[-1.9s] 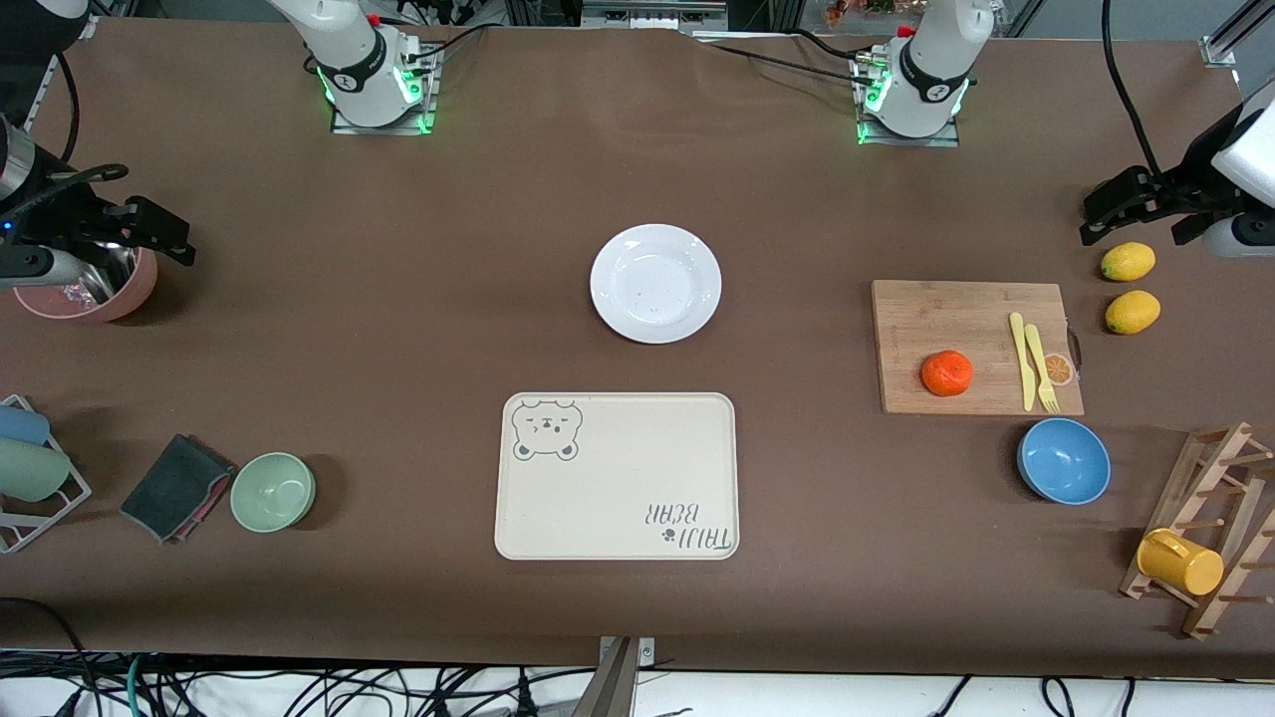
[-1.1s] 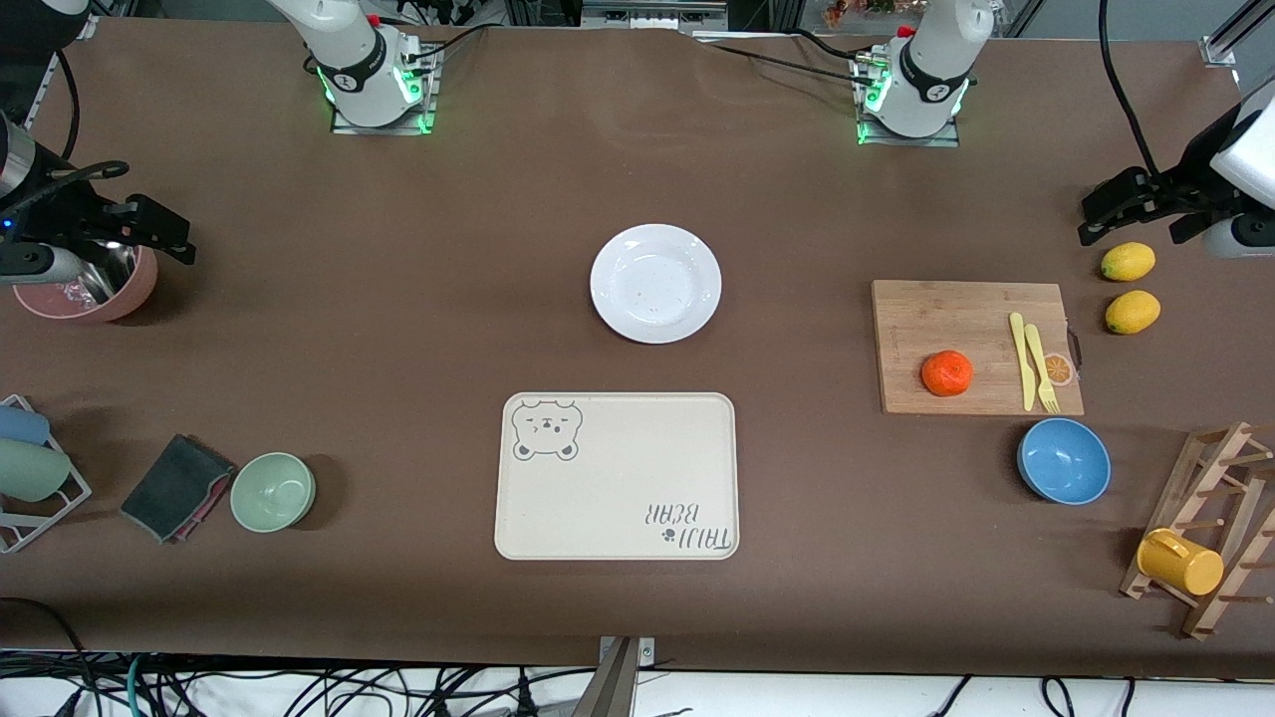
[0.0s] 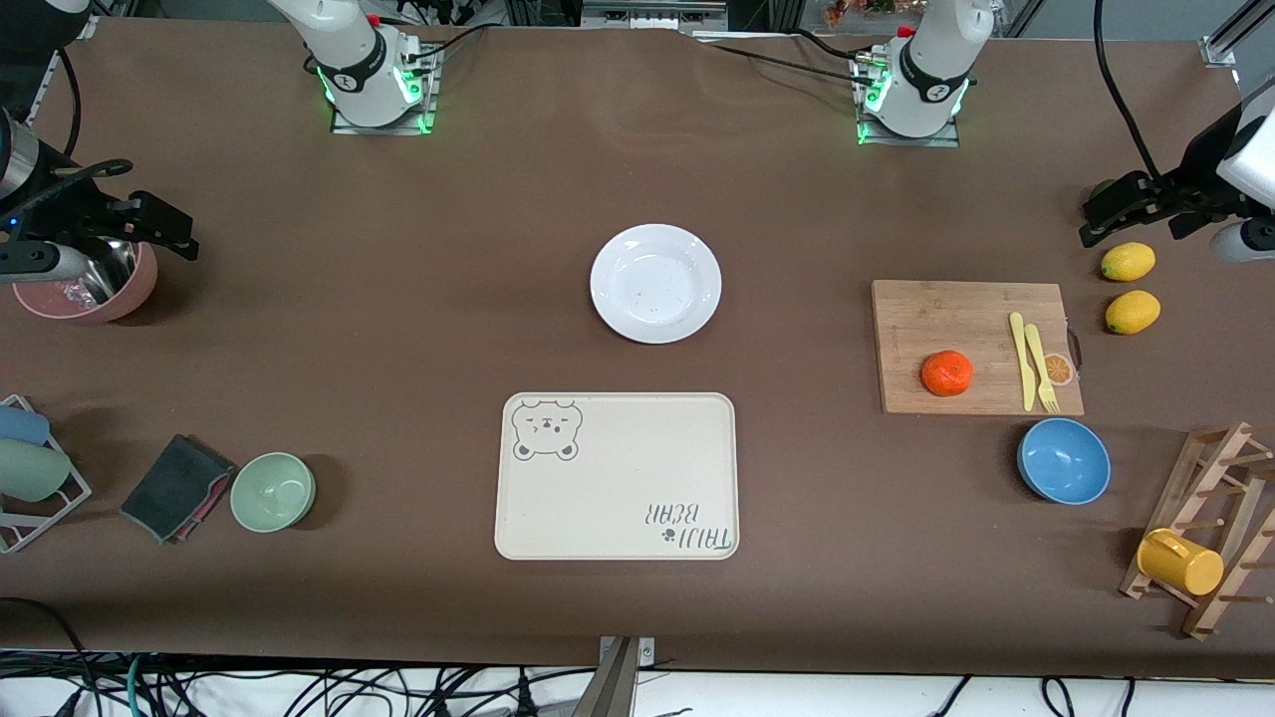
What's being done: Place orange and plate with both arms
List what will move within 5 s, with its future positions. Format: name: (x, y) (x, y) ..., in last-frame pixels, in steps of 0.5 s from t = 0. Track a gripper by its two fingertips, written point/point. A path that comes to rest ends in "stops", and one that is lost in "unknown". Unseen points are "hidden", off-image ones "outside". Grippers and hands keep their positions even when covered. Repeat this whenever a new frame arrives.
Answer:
orange: (946, 372) (946, 372) (946, 372) (946, 372) (946, 372) (946, 372) (946, 373) (946, 374) (941, 375) (870, 355) (778, 321)
robot's left gripper: (1086, 238)/(1168, 231) (1068, 236)/(1151, 232) (1042, 262)/(1118, 256) (999, 315)/(1064, 309) (960, 352)/(1018, 346) (941, 381)/(994, 375) (930, 382)/(982, 377) (924, 379)/(967, 375) (926, 383)/(967, 379) (844, 355)/(886, 357) (738, 308)/(778, 309)

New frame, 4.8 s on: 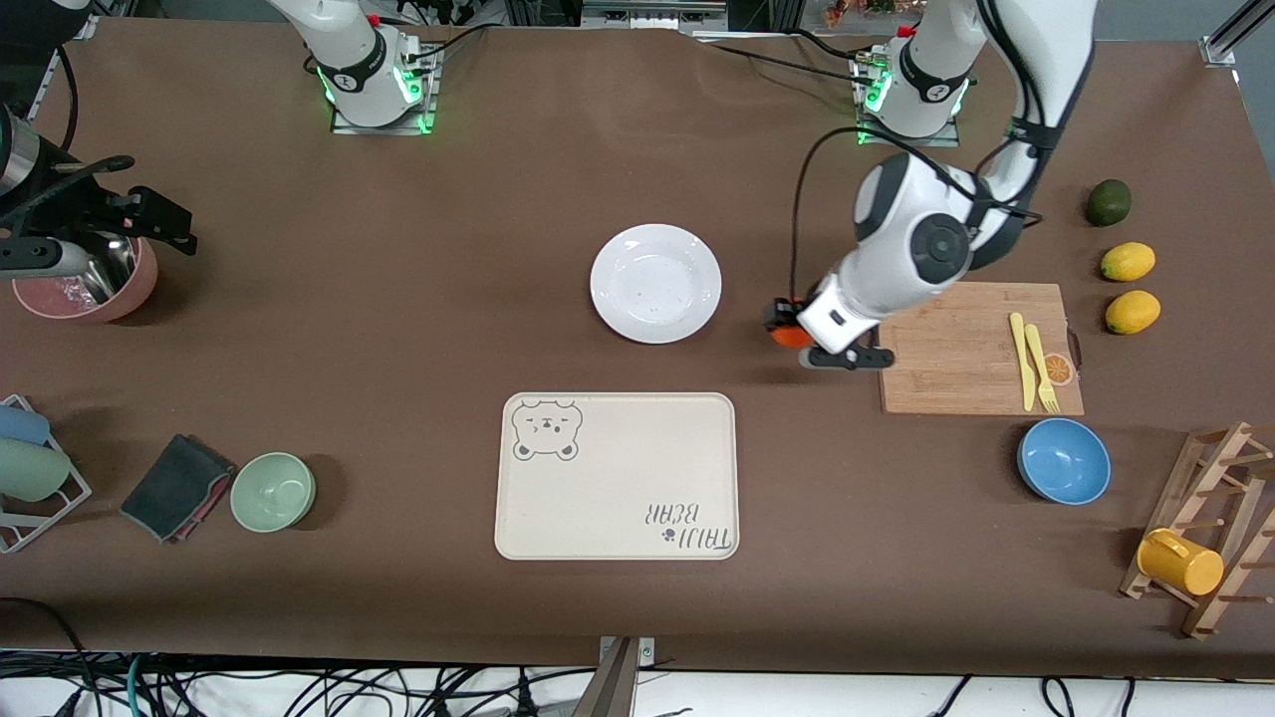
orange: (793, 327) (745, 310) (697, 293) (656, 278) stops
robot's left gripper: (767, 323)/(808, 325) (676, 290)/(716, 287) (644, 286)/(681, 278) (638, 281)/(681, 271) (655, 293)/(702, 277) (795, 309)/(853, 296) (975, 303)/(1047, 298) (1036, 285)/(1112, 278) (1075, 276)/(1150, 265) (1071, 274)/(1146, 264) (1086, 274)/(1163, 263)
robot's right gripper: (110, 249)/(190, 247) (114, 250)/(193, 247) (119, 249)/(200, 245) (115, 246)/(195, 243) (131, 249)/(209, 245) (275, 263)/(340, 248) (420, 293)/(470, 280) (520, 270)/(563, 259) (571, 281)/(606, 265) (587, 294)/(614, 275) (599, 292)/(617, 278)

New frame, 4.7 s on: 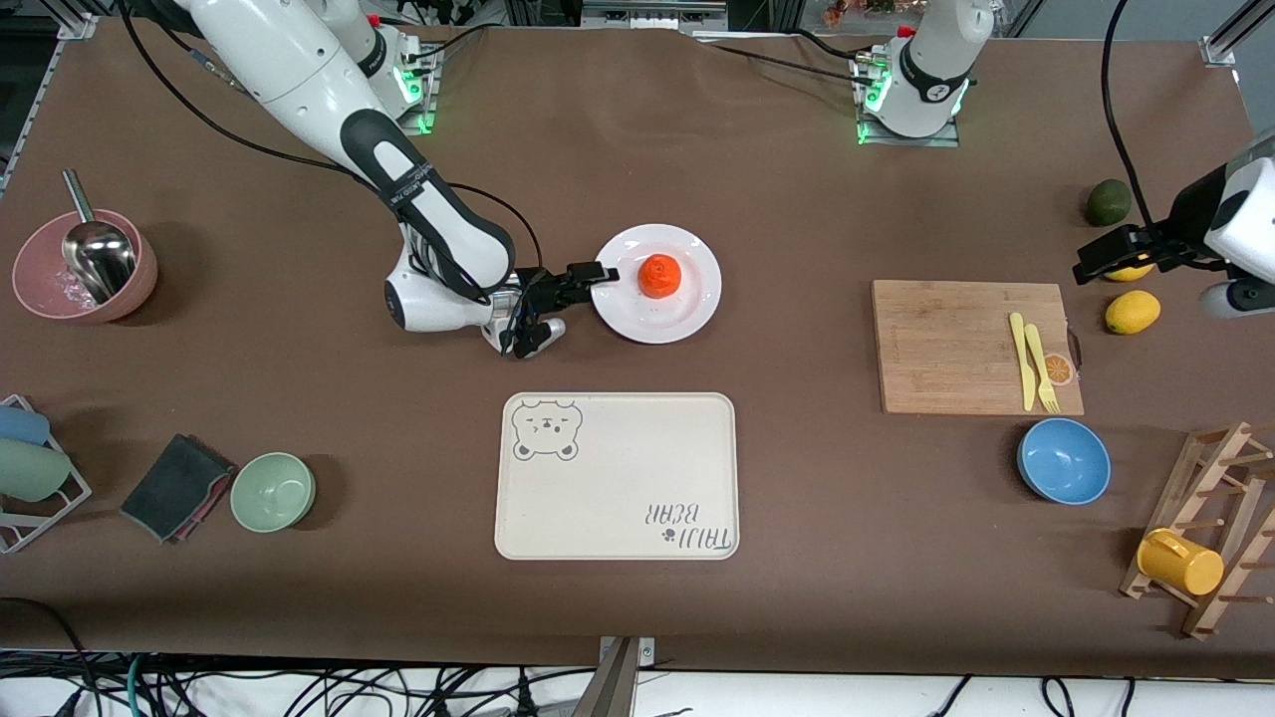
orange: (659, 275) (664, 274) (669, 273) (666, 299) (657, 343) (646, 428) (659, 457) (640, 470) stops
white plate: (655, 283) (660, 282) (665, 281) (661, 307) (651, 351) (640, 436) (650, 463) (632, 476) stops
robot's left gripper: (1078, 275)/(1154, 264) (1095, 274)/(1173, 262) (1101, 269)/(1180, 258) (1098, 264)/(1176, 252) stops
robot's right gripper: (591, 294)/(615, 275) (602, 290)/(617, 279) (611, 283)/(618, 277) (622, 279)/(623, 278) (597, 332)/(597, 332) (587, 418)/(588, 418) (599, 444)/(600, 444) (578, 453)/(588, 452) (528, 446)/(568, 434) (437, 411)/(495, 393) (274, 345)/(348, 338)

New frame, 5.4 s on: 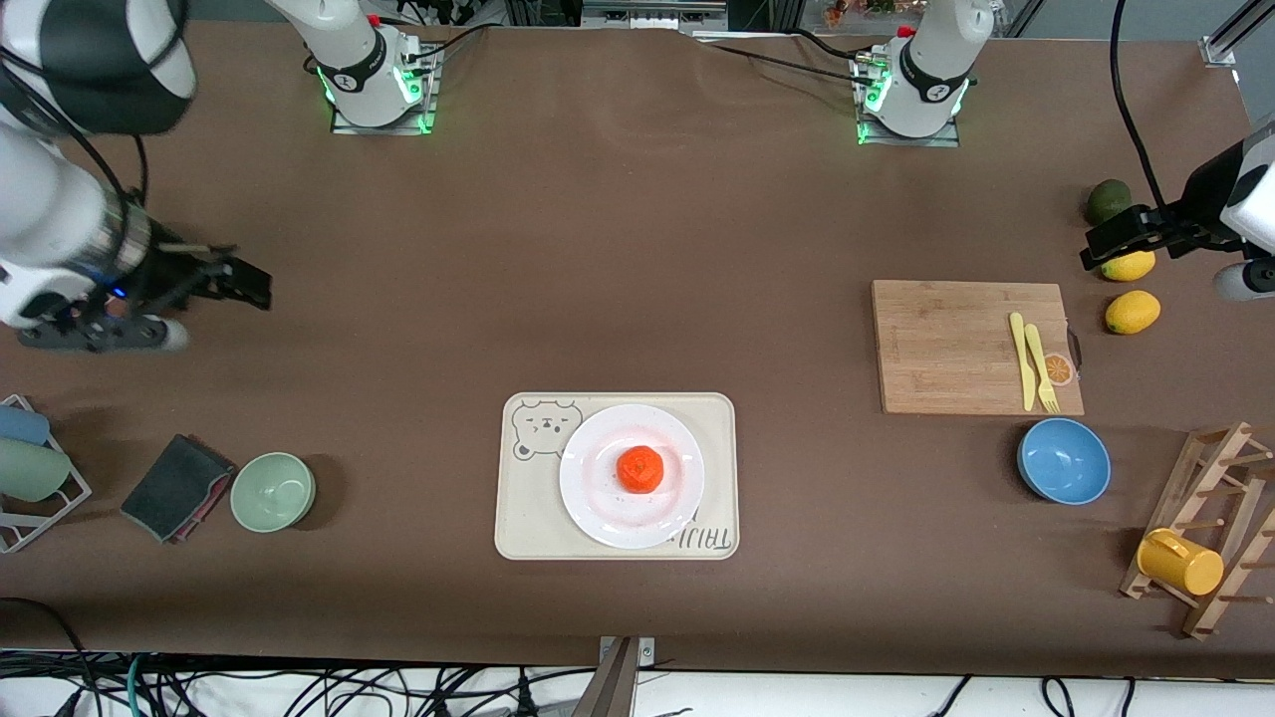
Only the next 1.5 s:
robot's right gripper: (188, 302)/(264, 302) (121, 214)/(200, 216) (111, 229)/(188, 233) (116, 235)/(193, 239)

